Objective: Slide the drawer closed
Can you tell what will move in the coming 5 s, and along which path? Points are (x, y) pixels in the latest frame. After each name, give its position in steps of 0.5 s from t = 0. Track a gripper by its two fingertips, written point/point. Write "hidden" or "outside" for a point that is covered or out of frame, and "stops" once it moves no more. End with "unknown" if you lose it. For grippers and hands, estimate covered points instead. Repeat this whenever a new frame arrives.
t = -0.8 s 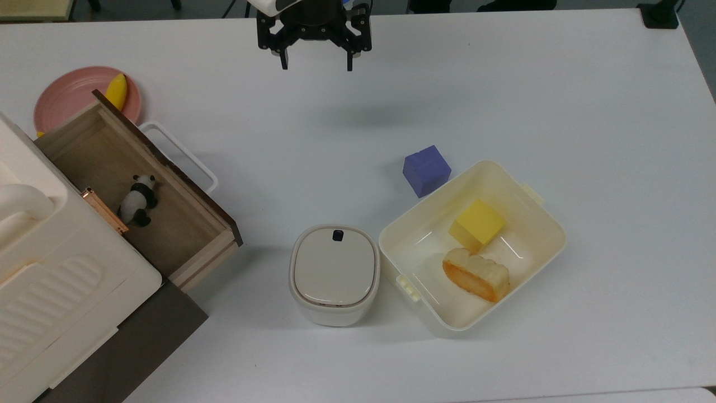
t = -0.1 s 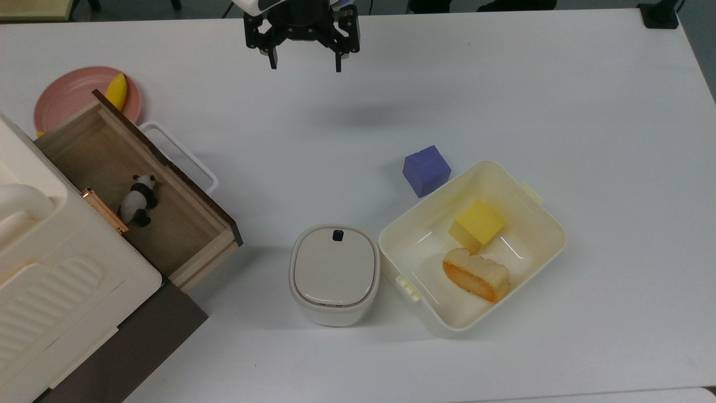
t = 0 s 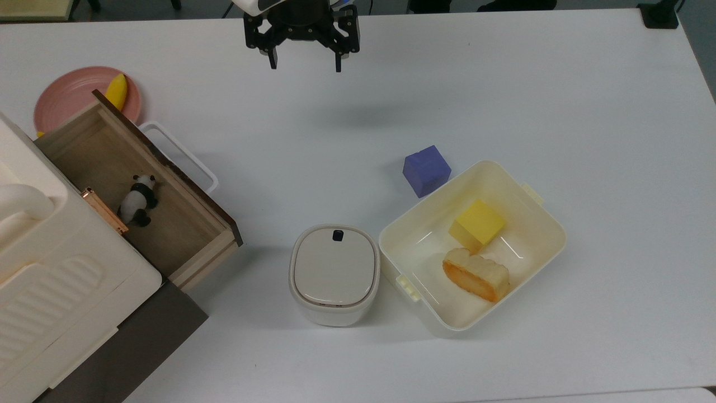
wooden drawer with white handle: (132, 194) (132, 194) (132, 194) (132, 194) (132, 194) (125, 199) (73, 237) (67, 243) stops
gripper: (277, 66)/(336, 68) (280, 70)/(331, 71) (281, 77)/(295, 77) (283, 89)/(284, 89) (262, 133)/(262, 133) (200, 172)/(200, 172) (145, 204)/(146, 204) (133, 210)/(134, 211) (231, 162)/(233, 162) (281, 85)/(314, 84) (252, 72)/(313, 72)

